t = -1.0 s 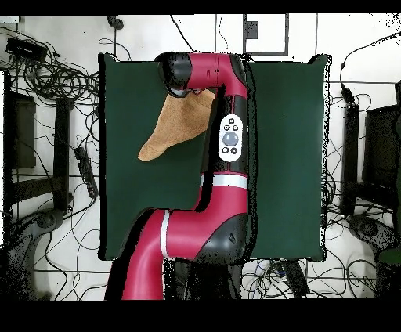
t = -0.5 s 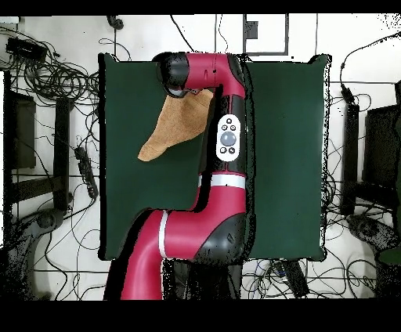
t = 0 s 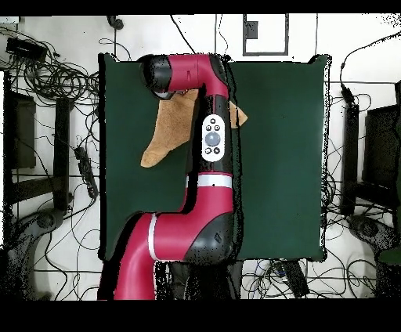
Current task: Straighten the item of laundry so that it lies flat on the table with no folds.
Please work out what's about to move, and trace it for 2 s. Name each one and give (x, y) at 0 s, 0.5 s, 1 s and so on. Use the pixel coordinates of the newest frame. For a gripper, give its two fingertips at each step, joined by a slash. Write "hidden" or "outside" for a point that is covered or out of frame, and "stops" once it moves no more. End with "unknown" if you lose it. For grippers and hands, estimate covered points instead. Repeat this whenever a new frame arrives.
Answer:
gripper: (183, 83)/(183, 83) (173, 82)/(176, 84) (169, 79)/(179, 85) stops

